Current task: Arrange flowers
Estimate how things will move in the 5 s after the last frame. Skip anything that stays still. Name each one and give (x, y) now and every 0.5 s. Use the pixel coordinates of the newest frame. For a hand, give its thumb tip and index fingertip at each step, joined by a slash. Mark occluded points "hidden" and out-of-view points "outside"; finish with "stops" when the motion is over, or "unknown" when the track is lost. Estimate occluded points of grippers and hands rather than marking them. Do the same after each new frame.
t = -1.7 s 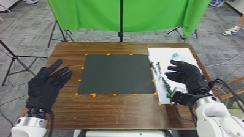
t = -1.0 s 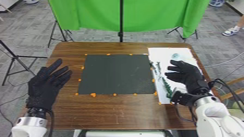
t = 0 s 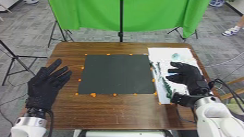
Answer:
green fern leaf: (168, 89) (168, 89) (168, 89) (168, 89) (168, 89) (168, 89) (168, 89) (171, 85) (155, 78) (122, 74) (100, 76)
left hand: (62, 81)/(71, 72) (61, 80)/(71, 72) (62, 80)/(71, 72) (62, 81)/(71, 72) (63, 81)/(72, 73) (64, 81)/(73, 72) (65, 81)/(74, 72) (64, 80)/(73, 71) (65, 78)/(73, 69) (67, 70)/(76, 61) (70, 63)/(79, 55)
right hand: (167, 77)/(169, 71) (172, 71)/(172, 78) (172, 75)/(177, 86) (169, 85)/(177, 92) (167, 91)/(174, 94) (167, 93)/(172, 95) (167, 95)/(170, 95) (168, 91)/(172, 94) (152, 82)/(157, 85) (120, 74)/(123, 77) (99, 75)/(102, 79)

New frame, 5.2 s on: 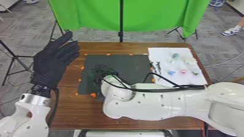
green fern leaf: (95, 78) (101, 80) (100, 80) (99, 82) stops
left hand: (71, 61)/(79, 54) (72, 60)/(82, 52) (74, 58)/(83, 50) (73, 58)/(83, 51) (70, 60)/(80, 53) (62, 63)/(72, 55) (54, 67)/(64, 57) (54, 69)/(63, 61) (56, 72)/(65, 63) stops
right hand: (95, 78)/(98, 81) (100, 81)/(103, 83) (99, 81)/(102, 84) (99, 85)/(102, 86) (98, 85)/(103, 86) (105, 78)/(111, 82) (148, 51)/(154, 62) (192, 63)/(199, 73) (196, 94)/(205, 99) (197, 94)/(206, 99) (198, 93)/(206, 97)

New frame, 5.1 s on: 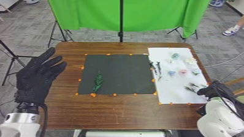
olive branched sprig: (197, 91) (197, 91) (196, 89) (194, 83) (191, 78) (149, 64) (119, 59) (118, 66) (116, 74) (114, 80) (113, 80)
left hand: (57, 72)/(66, 64) (57, 72)/(66, 64) (56, 72)/(65, 64) (55, 73)/(64, 64) (54, 74)/(63, 65) (55, 73)/(64, 64) (61, 67)/(70, 57) (61, 66)/(71, 57) (62, 65)/(71, 56) stops
right hand: (198, 93)/(206, 96) (199, 95)/(204, 96) (198, 92)/(201, 94) (195, 88)/(198, 90) (192, 84)/(196, 86) (151, 69)/(155, 71) (122, 62)/(126, 65) (122, 66)/(127, 68) (123, 69)/(129, 72) (123, 74)/(129, 77) (121, 83)/(125, 85)

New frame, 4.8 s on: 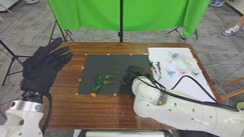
olive branched sprig: (114, 80) (111, 81) (109, 82) (109, 82) (109, 83) stops
left hand: (63, 64)/(72, 54) (63, 65)/(72, 55) (63, 64)/(72, 54) (62, 66)/(71, 57) (63, 67)/(72, 58) (64, 68)/(73, 59) (65, 69)/(75, 60) (65, 70)/(74, 61) (66, 69)/(75, 60) (67, 69)/(76, 60) (68, 70)/(78, 60)
right hand: (124, 80)/(128, 83) (116, 86)/(120, 89) (114, 89)/(118, 91) (114, 89)/(117, 91) (109, 83)/(114, 88) (109, 81)/(115, 86) (109, 79)/(115, 84) (117, 62)/(125, 68) (154, 63)/(161, 69) (153, 66)/(159, 71) (153, 70)/(157, 72)

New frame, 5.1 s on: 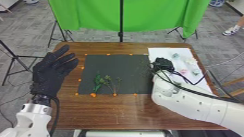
dark green forked sprig: (156, 70) (155, 66) (154, 62) (140, 73) (133, 80) (133, 81) stops
small blue flower: hidden hidden hidden (172, 73) (172, 73) (172, 73) (172, 73) (172, 73) hidden (172, 73) (166, 71)
right hand: (152, 70)/(157, 73) (152, 66)/(156, 69) (151, 62)/(156, 65) (138, 72)/(142, 76) (130, 79)/(135, 83) (130, 77)/(136, 82) (133, 73)/(140, 77) (135, 68)/(144, 73) (162, 61)/(170, 66) (168, 72)/(174, 73) (163, 72)/(168, 73)

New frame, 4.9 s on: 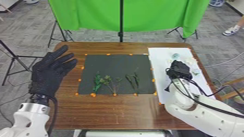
small blue flower: (172, 73) (144, 65) hidden hidden hidden hidden (85, 79) (91, 82) stops
left hand: (67, 70)/(77, 61) (67, 68)/(76, 59) (73, 49)/(84, 37) (71, 50)/(80, 38) (70, 47)/(81, 39) (68, 44)/(79, 37) (67, 43)/(77, 35) (65, 45)/(75, 36) (55, 58)/(63, 50) (51, 64)/(59, 57) (51, 67)/(59, 61)
right hand: (168, 73)/(173, 75) (143, 66)/(147, 67) (102, 71)/(104, 68) (84, 72)/(85, 68) (81, 76)/(82, 72) (82, 79)/(83, 74) (84, 80)/(84, 75) (89, 78)/(88, 72) (98, 68)/(100, 62) (124, 65)/(128, 61) (160, 66)/(167, 67)

